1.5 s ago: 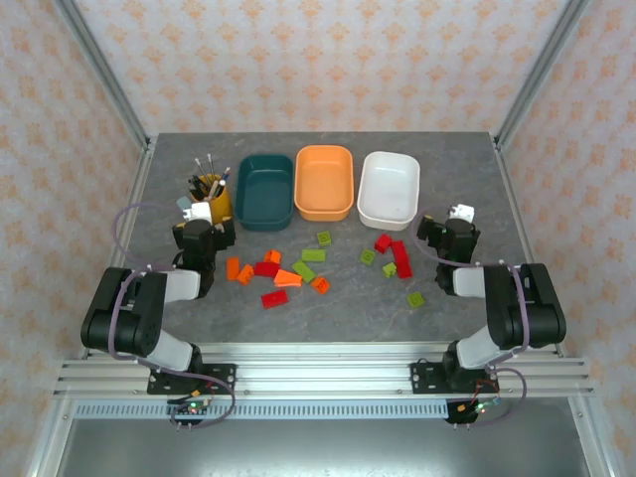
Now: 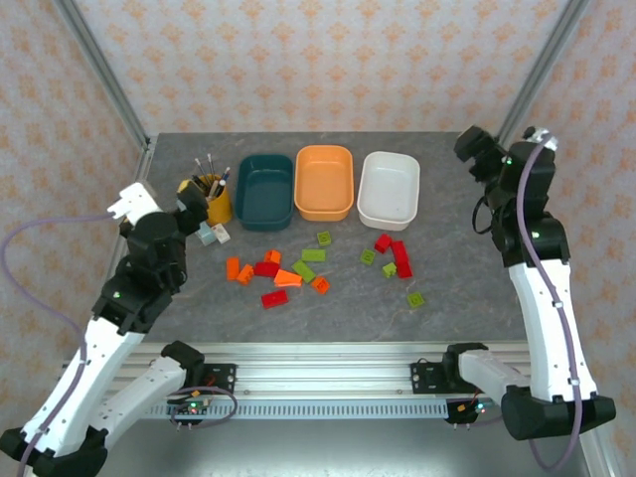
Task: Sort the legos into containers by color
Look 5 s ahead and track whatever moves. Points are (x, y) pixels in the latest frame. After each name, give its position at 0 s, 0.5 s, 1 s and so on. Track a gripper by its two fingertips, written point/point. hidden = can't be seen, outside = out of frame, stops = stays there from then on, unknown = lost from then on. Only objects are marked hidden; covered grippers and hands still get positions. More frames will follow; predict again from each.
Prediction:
long red brick: (399, 251) (399, 251) (399, 251) (400, 254) (402, 253) (404, 239) (393, 194) (388, 199) stops
small lime brick: (390, 269) (390, 269) (390, 269) (382, 275) (358, 296) stops
robot's left gripper: (145, 208)/(185, 185) (204, 232)/(242, 218) (256, 252)/(292, 248) (264, 251)/(300, 247) (264, 251)/(299, 247) (276, 246)/(312, 243) (290, 200)/(325, 189) (300, 197)/(335, 186) (248, 228)/(284, 213) (222, 271)/(249, 267) (234, 274)/(253, 278)
robot's right gripper: (473, 134)/(503, 161) (431, 230)/(460, 242) (399, 260)/(424, 261) (393, 257)/(412, 257) (395, 252)/(406, 252) (408, 238)/(417, 238) (390, 192)/(398, 193) (379, 195)/(397, 199) (366, 180)/(387, 184) (330, 260)/(348, 256) (319, 260)/(336, 257)

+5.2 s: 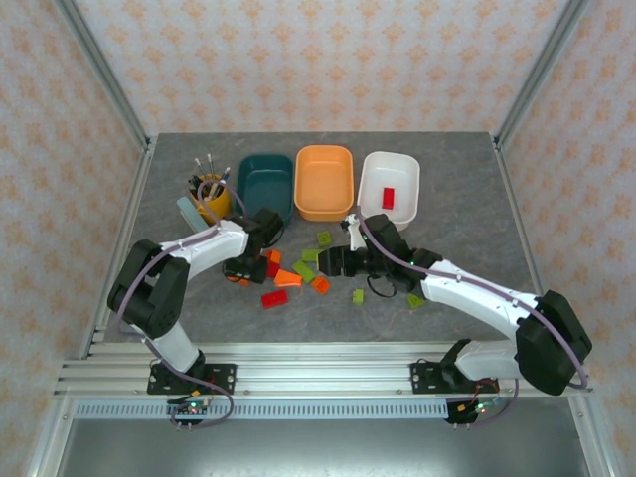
orange studded brick: (244, 275) (252, 250) (259, 225) (266, 200) (259, 209) (260, 209) (260, 209) hidden (260, 209) hidden hidden
robot's left gripper: (238, 275)/(253, 279) (243, 273)/(251, 275) (240, 250)/(248, 250) (262, 197)/(270, 197) (256, 207)/(263, 207) (250, 200)/(269, 200) (258, 195)/(284, 194) (292, 258)/(318, 258) (300, 261)/(326, 261) (301, 260)/(327, 259) (287, 218)/(312, 209)
robot's right gripper: (319, 261)/(335, 257) (318, 261)/(334, 258) (322, 241)/(339, 239) (326, 202)/(344, 204) (334, 208)/(352, 212) (346, 215)/(366, 219) (361, 213)/(383, 216) (413, 262)/(433, 273) (411, 290)/(427, 307) (412, 296)/(420, 306) (383, 235)/(392, 241)

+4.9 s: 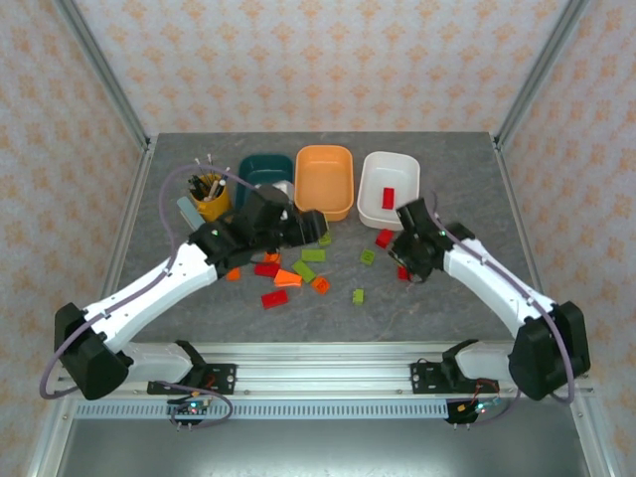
orange rectangular brick: (233, 268) (233, 268) (233, 268) (233, 268) (233, 268) (232, 268) (234, 264) (248, 245) (263, 226) (275, 211) (275, 213)
robot's left gripper: (296, 230)/(322, 224) (256, 200)/(279, 184) (251, 204)/(274, 188) (223, 234)/(249, 218) (212, 275)/(238, 267) (221, 273)/(239, 270) (226, 268)/(237, 266) (248, 202)/(258, 201) (267, 210)/(277, 209) (263, 212)/(283, 211) (256, 189)/(283, 184)
robot's right gripper: (398, 255)/(406, 262) (333, 198)/(342, 200) (319, 202)/(335, 206) (310, 178)/(329, 180) (311, 249)/(330, 246) (308, 245)/(326, 242) (309, 245)/(326, 243) (307, 199)/(326, 202) (312, 187)/(329, 195) (315, 190)/(333, 199) (382, 213)/(402, 221)

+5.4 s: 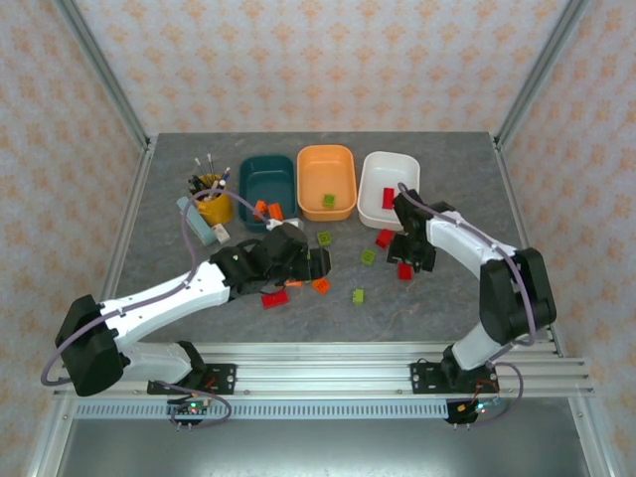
short red brick: (404, 270) (403, 270) (391, 213) (374, 201) (369, 209) stops
robot's left gripper: (295, 263)/(324, 260) (299, 256)/(328, 251) (294, 227)/(324, 218) (298, 199)/(327, 188) (297, 202)/(326, 192) (255, 229)/(285, 217) (239, 278)/(260, 259) (260, 245)/(285, 240) (261, 254)/(286, 256) (265, 257)/(281, 259) (268, 255)/(280, 257)
robot's right gripper: (397, 262)/(419, 267) (399, 270)/(410, 272) (395, 218)/(404, 220) (371, 204)/(379, 206) (366, 203)/(382, 207) (361, 186)/(377, 190) (337, 254)/(353, 250) (331, 255)/(346, 251) (329, 250)/(344, 247) stops

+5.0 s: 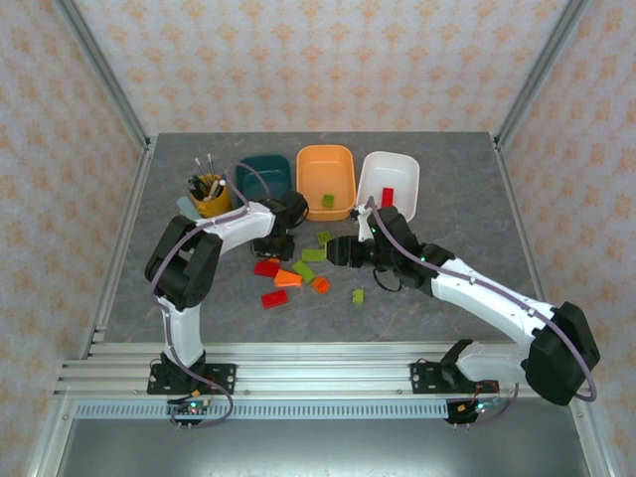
orange square brick: (272, 257) (272, 233) (272, 210) (278, 204) (285, 204) (286, 203) (286, 203) (286, 203) (286, 203) hidden (286, 203)
green square brick: hidden hidden (368, 256) (368, 256) (368, 256) (368, 256) (368, 256) (368, 256) hidden hidden (316, 204)
robot's left gripper: (268, 255)/(279, 256) (267, 210)/(279, 210) (268, 205)/(278, 203) (277, 205)/(287, 202) (274, 207)/(290, 201) (264, 198)/(281, 191) (277, 249)/(302, 245) (273, 255)/(298, 249) (275, 247)/(302, 241) (264, 206)/(288, 191) (268, 201)/(291, 185)
robot's right gripper: (327, 248)/(343, 246) (329, 221)/(345, 220) (328, 201)/(344, 204) (326, 206)/(342, 210) (325, 208)/(340, 212) (330, 214)/(346, 216) (360, 241)/(384, 248) (363, 255)/(380, 261) (363, 249)/(372, 251) (316, 187)/(324, 188) (310, 203)/(324, 206)

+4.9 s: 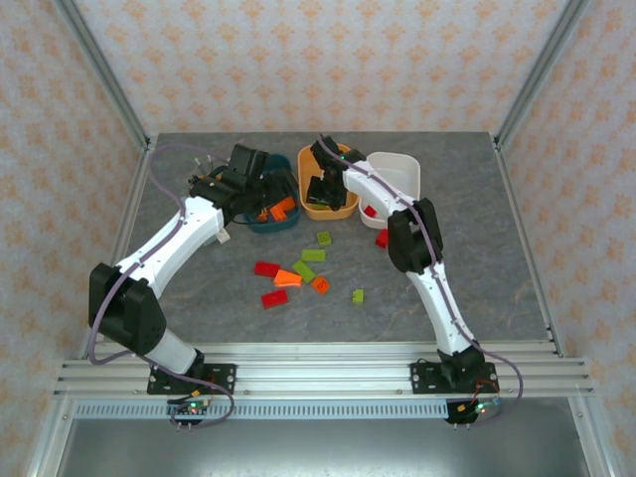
green square brick: (327, 203) hidden (344, 183) stops
robot's left gripper: (268, 201)/(291, 185) (265, 202)/(289, 186) (238, 245)/(260, 229) (259, 282)/(279, 268) (288, 287)/(298, 267) (290, 283)/(295, 268) (289, 283)/(292, 274) (289, 280)/(291, 274) (285, 262)/(286, 259) (277, 218)/(277, 217) (270, 178)/(271, 178)
robot's right gripper: (312, 203)/(323, 205) (309, 193)/(325, 197) (319, 200)/(335, 200) (329, 261)/(345, 257) (330, 268)/(346, 262) (335, 272)/(351, 265) (335, 273)/(351, 266) (335, 272)/(351, 266) (337, 268)/(354, 262) (331, 244)/(348, 239) (322, 207)/(339, 208)

